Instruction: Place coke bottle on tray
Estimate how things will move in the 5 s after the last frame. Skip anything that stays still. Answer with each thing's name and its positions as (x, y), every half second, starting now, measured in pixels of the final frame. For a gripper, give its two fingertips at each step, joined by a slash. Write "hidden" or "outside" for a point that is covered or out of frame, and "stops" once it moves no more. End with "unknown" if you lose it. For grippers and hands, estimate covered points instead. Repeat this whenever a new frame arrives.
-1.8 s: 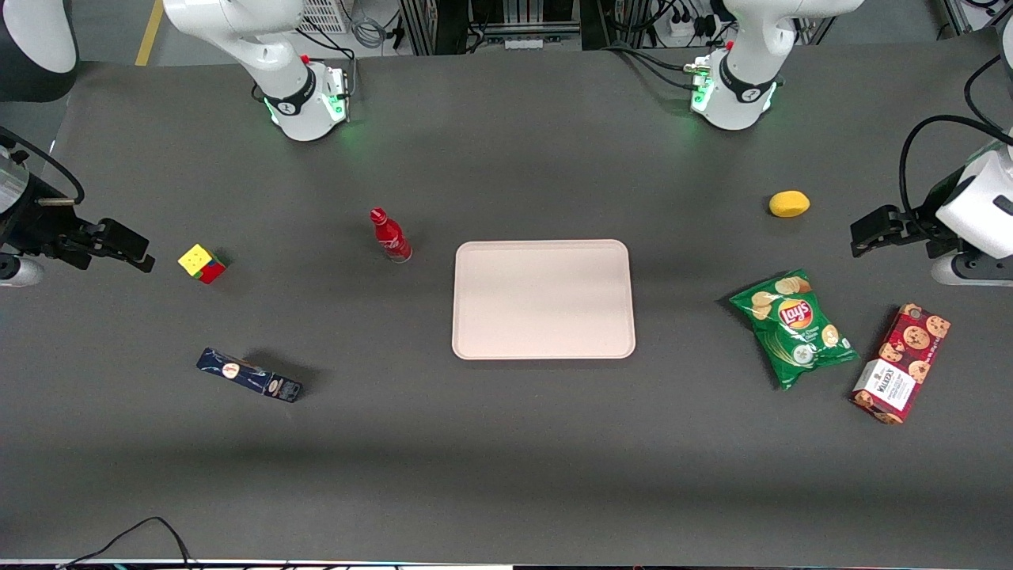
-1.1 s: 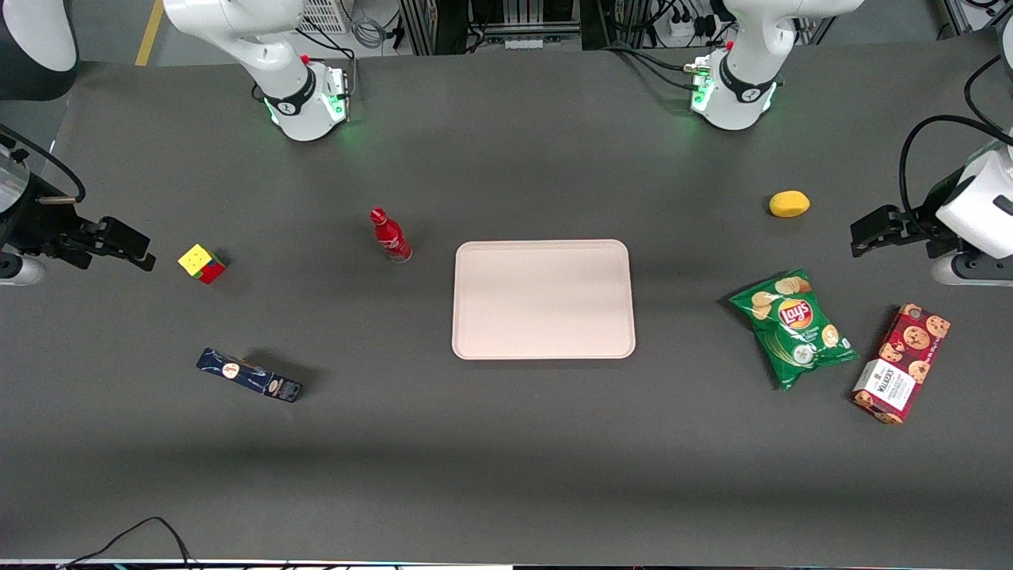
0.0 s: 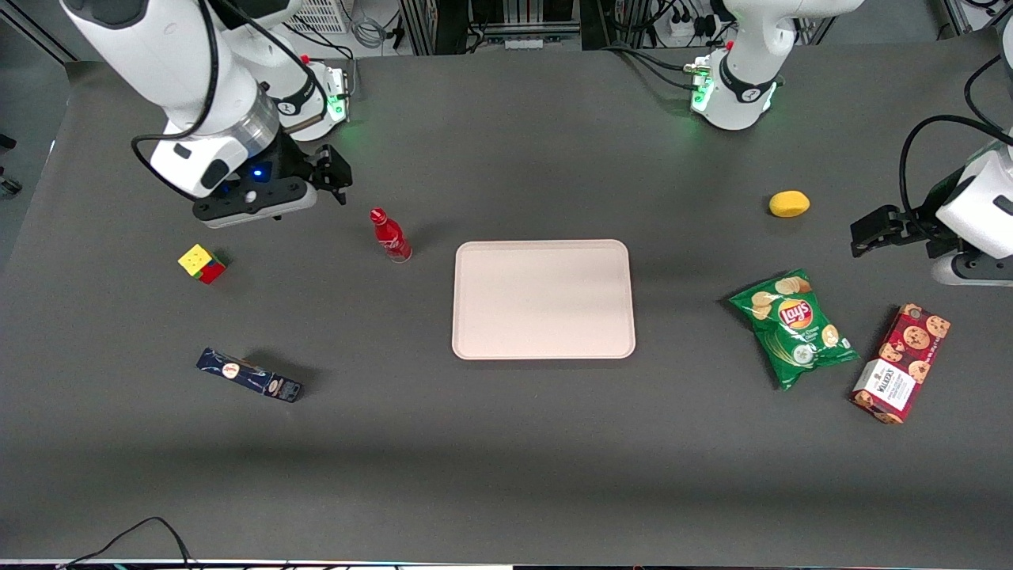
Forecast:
gripper: (283, 213)/(342, 199) (302, 218)/(358, 205) (340, 241)/(388, 228) (357, 233)/(401, 223) (357, 224)/(400, 215) (360, 229)/(402, 220) (364, 229)/(405, 220) (365, 227)/(406, 218) (371, 227)/(402, 221) (377, 228)/(398, 223) (367, 227)/(391, 222)

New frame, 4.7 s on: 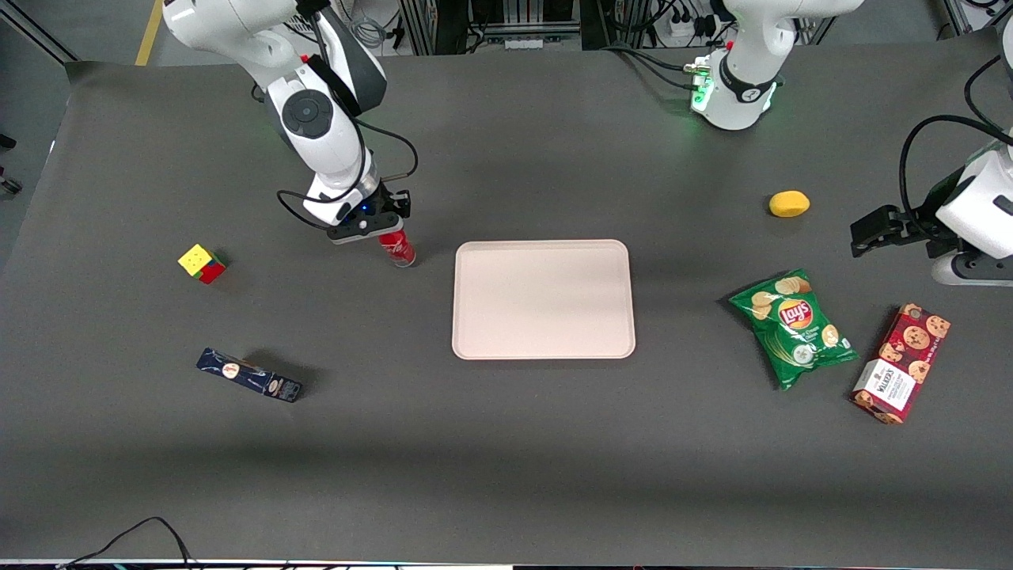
red coke bottle: (394, 241) (362, 217) (344, 195) (427, 186) (472, 257) (475, 276) stops
gripper: (378, 231)/(400, 226) (349, 210)/(376, 204) (316, 182)/(346, 175) (413, 171)/(443, 166) (457, 249)/(482, 246) (461, 267)/(485, 264) (464, 275)/(487, 272) (464, 275)/(487, 273) (464, 276)/(487, 273) (450, 278)/(494, 273) (451, 277)/(497, 272)

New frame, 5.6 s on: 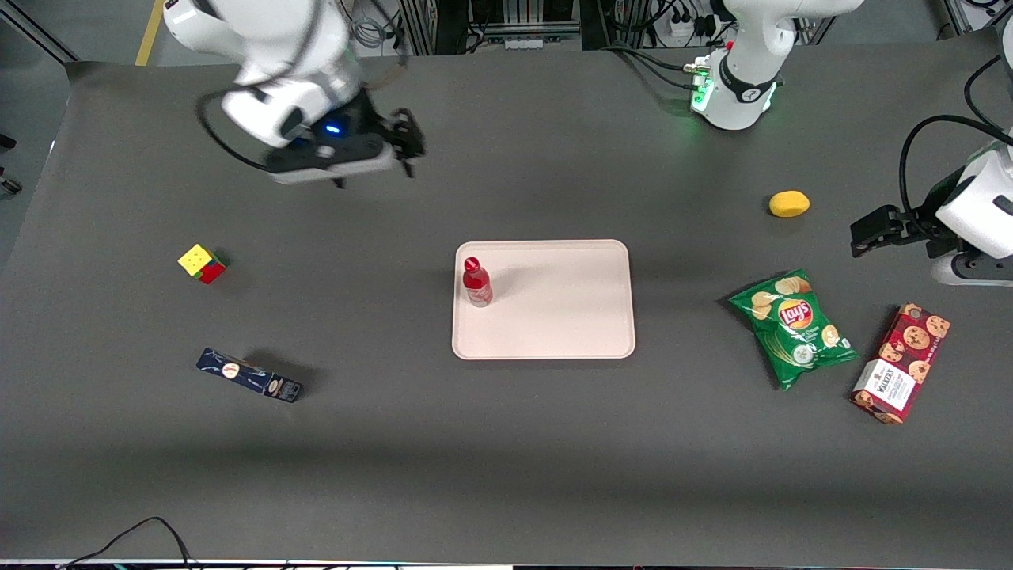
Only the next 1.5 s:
gripper: (350, 184)/(413, 174) (216, 219)/(279, 217) (96, 245)/(157, 248) (85, 244)/(145, 250)

